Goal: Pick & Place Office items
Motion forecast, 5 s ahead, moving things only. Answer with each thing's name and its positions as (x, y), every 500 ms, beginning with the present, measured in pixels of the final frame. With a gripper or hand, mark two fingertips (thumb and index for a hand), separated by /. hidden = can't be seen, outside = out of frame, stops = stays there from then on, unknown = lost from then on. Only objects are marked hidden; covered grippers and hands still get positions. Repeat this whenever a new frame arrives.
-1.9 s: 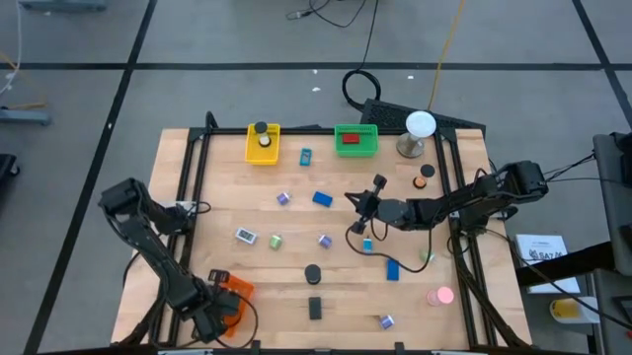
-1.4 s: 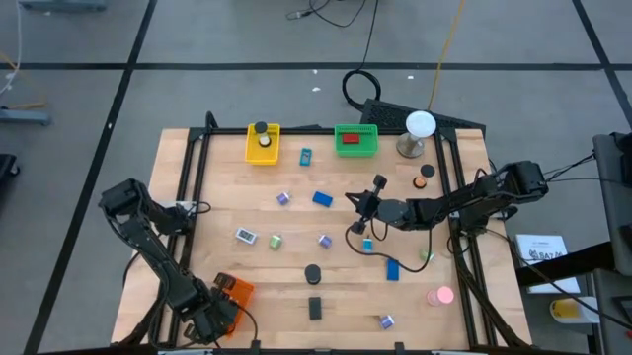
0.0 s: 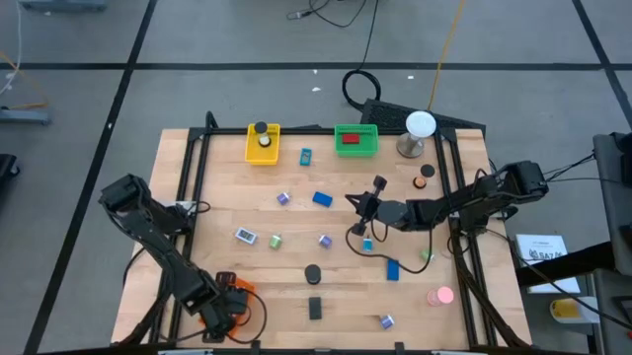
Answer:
purple and white tape roll: hidden hidden hidden (283, 249) (307, 232) (309, 230) (309, 228) (308, 228) (306, 229) (305, 231) hidden
green and white tape roll: (275, 242) (275, 242) (275, 242) (275, 242) hidden (275, 242) (275, 242) (272, 243) (265, 246) (259, 249) (257, 250)
robot's left gripper: (233, 304)/(230, 322) (232, 302)/(231, 312) (234, 277)/(236, 286) (285, 245)/(286, 254) (308, 230)/(307, 238) (310, 229)/(310, 237) (308, 226)/(308, 233) (305, 225)/(306, 236) (302, 224)/(302, 237) (307, 220)/(305, 236) (308, 225)/(306, 233)
robot's right gripper: (345, 196)/(345, 196) (345, 197)/(345, 197) (345, 197)/(345, 197) (334, 218)/(334, 215) (323, 239)/(322, 225) stops

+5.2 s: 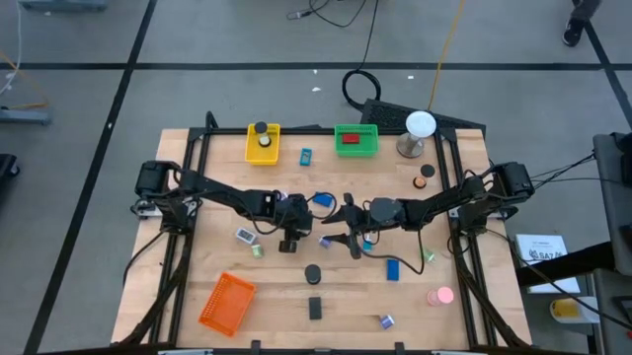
robot's left gripper: (308, 225)/(306, 234) (286, 228)/(285, 237) (235, 277)/(234, 287) (230, 288)/(228, 298) (234, 286)/(232, 296) (230, 281)/(227, 295) (229, 275)/(226, 289) (261, 261)/(262, 263) (281, 215)/(281, 215) (279, 189)/(279, 190) (278, 183)/(279, 185)
robot's right gripper: (323, 237)/(322, 223) (325, 230)/(325, 229) (328, 228)/(328, 228) (329, 227)/(329, 227) (329, 227)/(329, 227) (329, 227)/(329, 227) (329, 227)/(329, 227) (328, 227)/(328, 227) (329, 210)/(329, 210) (331, 193)/(332, 191) (333, 190)/(334, 189)

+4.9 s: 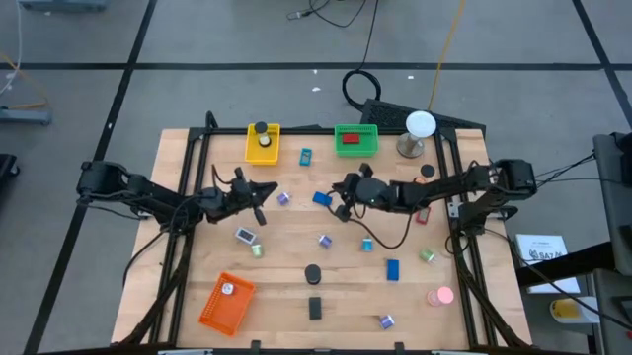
blue rectangular eraser: (322, 198) (322, 198) (322, 198) (322, 198) (326, 195) (337, 172) (352, 130) (348, 140) stops
hand on the right: outside outside outside outside outside outside (384, 351)/(391, 334) (375, 338)/(382, 319) stops
robot's right gripper: (332, 187)/(333, 186) (330, 193)/(332, 190) (327, 195)/(334, 186) (321, 207)/(328, 193) (323, 205)/(327, 198) (343, 165)/(349, 158) (349, 138)/(353, 131) (348, 145)/(350, 137) stops

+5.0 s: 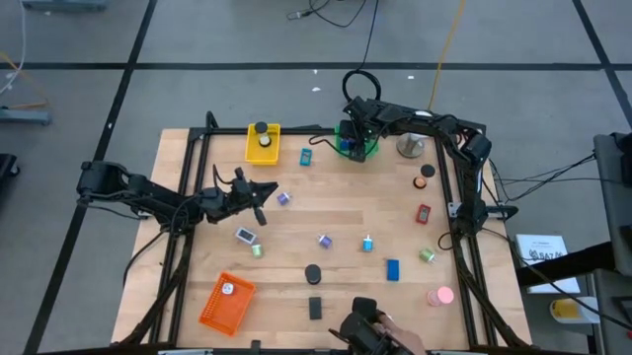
robot's left gripper: (278, 183)/(279, 185) (278, 183)/(279, 185) (278, 183)/(279, 185) (278, 183)/(279, 185) (277, 181)/(278, 183) (289, 200)/(290, 202) (286, 203)/(287, 205) (278, 200)/(279, 202) (270, 188)/(277, 197) (275, 187)/(284, 198) (279, 191)/(286, 203)
robot's right gripper: (348, 148)/(349, 137) (347, 143)/(349, 133) (352, 140)/(352, 139) (346, 174)/(347, 174) (349, 181)/(349, 180) stops

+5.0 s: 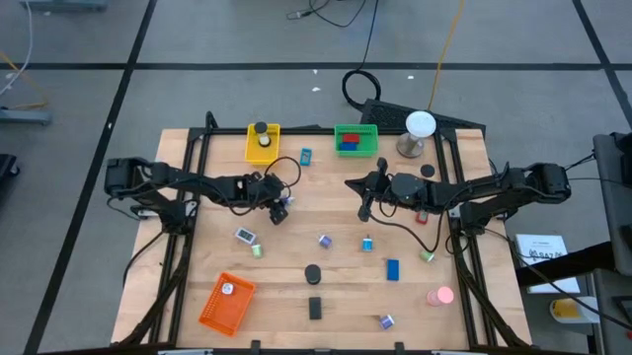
purple and white tape roll: (286, 200) (289, 202) (291, 203) (291, 199) (294, 198) (297, 207) (300, 219) (303, 231) (301, 236) (302, 230) (303, 225)
robot's left gripper: (279, 191)/(286, 203) (284, 199)/(290, 211) (288, 202)/(291, 207) (288, 199)/(295, 210) (289, 196)/(297, 206) (292, 196)/(296, 202) (302, 207)/(305, 214) (304, 231)/(302, 239) (304, 233)/(301, 241) (305, 224)/(302, 231) (304, 223)/(302, 231)
robot's right gripper: (345, 182)/(345, 182) (345, 182)/(345, 182) (345, 182)/(345, 182) (345, 182)/(345, 182) (345, 182)/(345, 182) (345, 183)/(345, 182) (342, 196)/(342, 193) (320, 230)/(320, 215) (307, 232)/(304, 218) (316, 223)/(314, 208) (312, 236)/(307, 218)

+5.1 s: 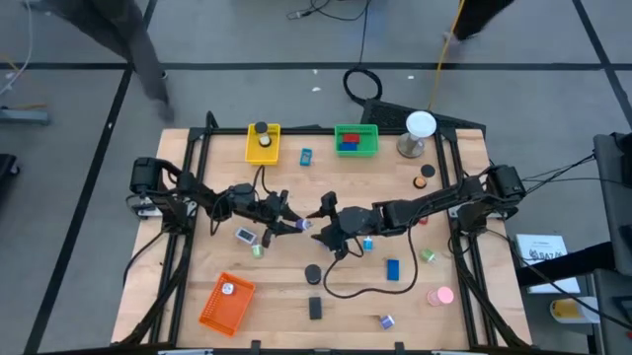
purple and white tape roll: (303, 224) (303, 224) (303, 225) (304, 215) hidden hidden hidden hidden hidden (304, 204) (304, 204)
robot's left gripper: (304, 223)/(302, 231) (305, 223)/(302, 231) (305, 223)/(302, 231) (295, 203)/(294, 217) (275, 192)/(278, 202) (276, 194)/(278, 201) (276, 195)/(278, 202) (276, 195)/(278, 202) (276, 195)/(277, 202) (277, 199)/(279, 206) (290, 199)/(293, 206)
robot's right gripper: (310, 234)/(306, 216) (305, 232)/(301, 219) (302, 230)/(299, 222) (303, 220)/(303, 212) (307, 193)/(309, 185) (304, 206)/(305, 197) (304, 206)/(305, 198) (304, 209)/(306, 200) (297, 207)/(299, 194) (315, 196)/(316, 193) (342, 188)/(342, 188)

